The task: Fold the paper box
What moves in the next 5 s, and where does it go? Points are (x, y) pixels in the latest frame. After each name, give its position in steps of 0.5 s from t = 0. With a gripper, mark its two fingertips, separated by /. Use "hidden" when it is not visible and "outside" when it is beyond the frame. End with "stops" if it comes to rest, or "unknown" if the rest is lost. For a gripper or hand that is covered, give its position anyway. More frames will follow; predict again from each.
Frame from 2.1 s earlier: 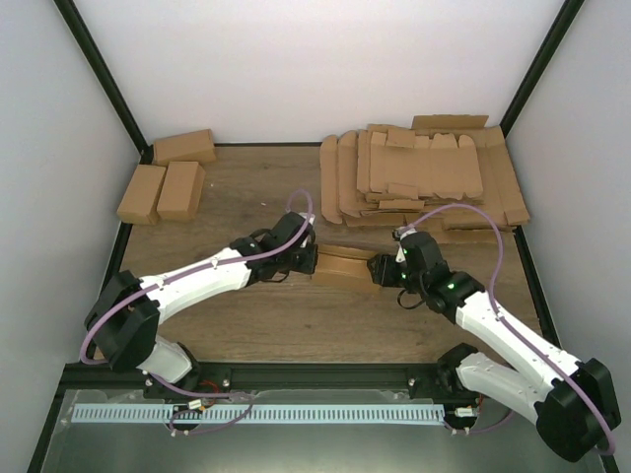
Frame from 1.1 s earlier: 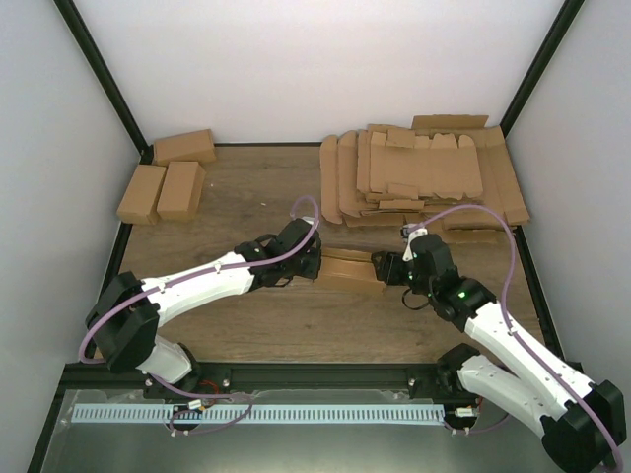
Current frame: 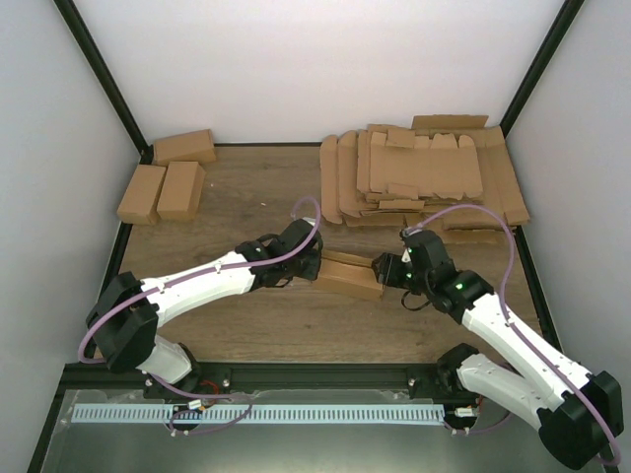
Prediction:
brown paper box: (348, 274) (346, 277) (346, 278) (346, 279) (348, 280) (349, 280) (350, 281) (350, 281) (351, 282) (351, 285) (350, 288)
robot's left gripper: (313, 259)/(313, 259) (312, 258)/(313, 258) (312, 259)/(313, 259) (313, 259)/(314, 259) (313, 259)/(314, 259) (314, 260)/(314, 260) (315, 260)/(316, 260) (316, 260)/(316, 261) (316, 263)/(317, 263) (315, 266)/(315, 266) (311, 274)/(311, 274)
robot's right gripper: (373, 264)/(391, 267) (376, 268)/(385, 271) (380, 272)/(384, 274) (382, 273)/(383, 274) (380, 276)/(385, 279) (385, 278)/(385, 278) (389, 279)/(389, 279) (389, 279)/(389, 279) (388, 281)/(388, 281) (386, 282)/(386, 282) (382, 285)/(385, 286)

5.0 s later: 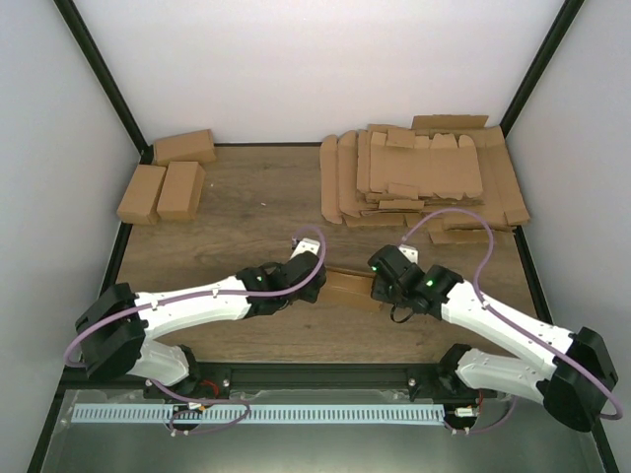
brown paper box: (350, 289) (349, 290) (349, 291) (351, 292) (350, 292) (349, 292) (346, 300) (342, 319) (338, 334) stops
robot's left gripper: (311, 274)/(311, 274) (310, 274)/(310, 275) (309, 276)/(310, 277) (310, 280)/(311, 280) (298, 277)/(316, 282) (306, 254)/(307, 255) (323, 267)/(323, 267) (317, 289)/(317, 289) (312, 288)/(322, 290) (322, 355)/(323, 355) (323, 353)/(323, 353)
robot's right gripper: (382, 286)/(385, 286) (383, 289)/(390, 291) (384, 288)/(384, 288) (382, 291)/(387, 292) (373, 283)/(393, 286) (379, 264)/(379, 264) (381, 276)/(381, 276) (381, 293)/(381, 293) (351, 286)/(365, 285) (342, 290)/(342, 290) (332, 300)/(333, 300)

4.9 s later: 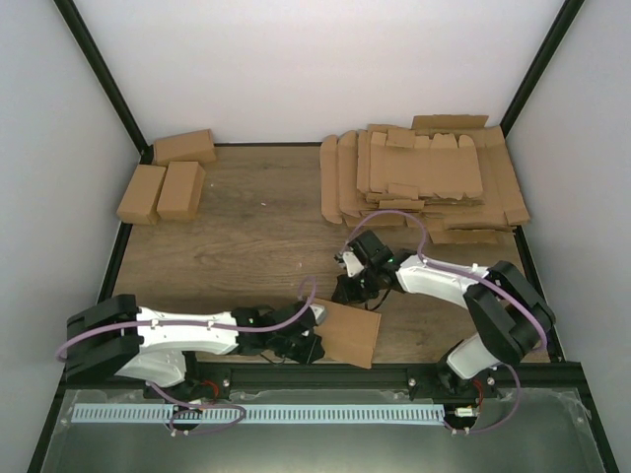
brown paper box: (340, 333) (343, 335) (343, 331) (342, 323) (341, 318) (341, 319) (341, 320) (334, 314) stops
robot's left gripper: (323, 354)/(323, 354) (322, 353)/(322, 353) (322, 345)/(323, 345) (324, 335)/(324, 335) (307, 336)/(307, 336) (302, 333)/(302, 333) (306, 329)/(307, 329) (299, 317)/(299, 318) (301, 281)/(304, 281) (305, 335)/(305, 335) (318, 351)/(318, 351)
robot's right gripper: (334, 299)/(334, 299) (328, 305)/(329, 305) (328, 299)/(330, 299) (331, 284)/(332, 284) (324, 269)/(327, 268) (309, 282)/(312, 280) (305, 285)/(307, 283) (309, 279)/(311, 278) (351, 262)/(356, 261) (368, 299)/(368, 299) (362, 318)/(362, 318)

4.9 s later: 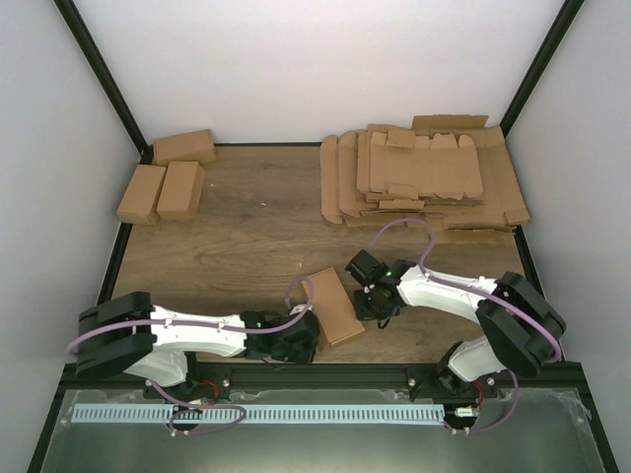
brown paper box: (333, 309) (333, 311) (328, 312) (317, 304) (311, 294) (320, 292) stops
robot's left gripper: (313, 351)/(313, 351) (327, 351)/(327, 351) (321, 353)/(321, 353) (302, 339)/(302, 339) (319, 314)/(319, 314) (313, 301)/(314, 301) (301, 251)/(302, 251) (315, 252)/(316, 252) (319, 253)/(320, 253) (316, 251)/(317, 251) (303, 250)/(307, 250)
robot's right gripper: (366, 314)/(366, 314) (360, 326)/(360, 326) (351, 327)/(351, 327) (335, 322)/(335, 322) (358, 304)/(360, 304) (353, 284)/(356, 283) (322, 307)/(322, 307) (326, 313)/(326, 313) (328, 317)/(328, 317) (328, 317)/(328, 317) (332, 310)/(333, 310)

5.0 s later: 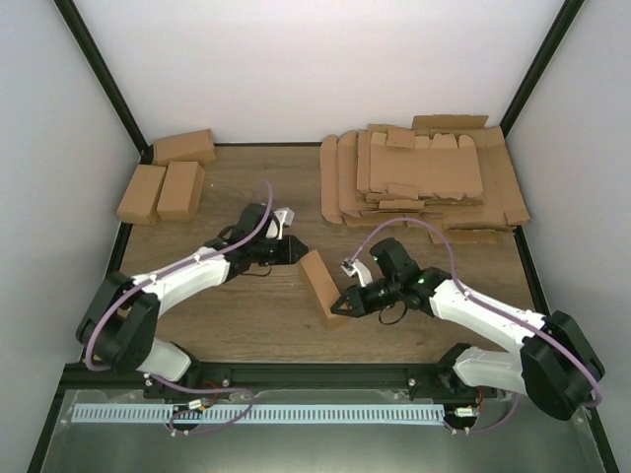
brown paper box: (323, 290) (323, 290) (324, 290) (325, 284) (326, 264) (327, 245) (327, 242) (326, 243) (313, 249) stops
robot's left gripper: (303, 250)/(307, 249) (278, 255)/(295, 253) (260, 281)/(285, 276) (242, 273)/(272, 265) (241, 274)/(271, 267) (239, 275)/(269, 268) (223, 252)/(256, 246) (238, 260)/(270, 253) (247, 261)/(278, 255) (252, 271)/(283, 266) (279, 265)/(314, 271)
robot's right gripper: (332, 310)/(333, 310) (326, 294)/(346, 287) (314, 292)/(342, 281) (316, 293)/(331, 284) (321, 257)/(336, 248) (311, 249)/(341, 231) (318, 228)/(352, 214) (325, 249)/(353, 238) (301, 268)/(323, 257) (316, 254)/(338, 246) (348, 250)/(375, 246)

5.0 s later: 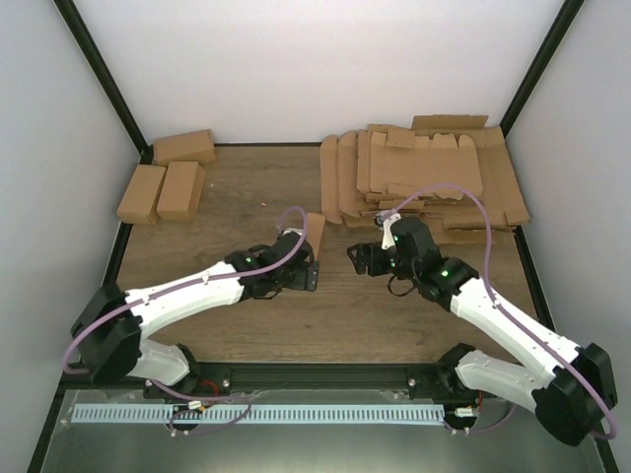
brown paper box: (310, 250) (309, 250) (294, 240) (250, 212) (191, 186) (178, 159) (168, 178) stops
robot's left gripper: (280, 265)/(315, 271) (287, 269)/(317, 276) (294, 268)/(313, 273) (246, 237)/(264, 233) (182, 208)/(192, 197) (166, 176)/(173, 165) (135, 199)/(158, 178) (136, 172)/(169, 159) (188, 162)/(189, 162) (185, 181)/(185, 181) (167, 183)/(168, 182)
robot's right gripper: (349, 250)/(376, 246) (357, 249)/(384, 246) (357, 249)/(384, 246) (356, 250)/(384, 246) (342, 249)/(368, 243) (336, 252)/(360, 244) (331, 246)/(354, 238) (330, 247)/(354, 239) (331, 247)/(355, 239) (335, 247)/(360, 240) (336, 248)/(360, 240)

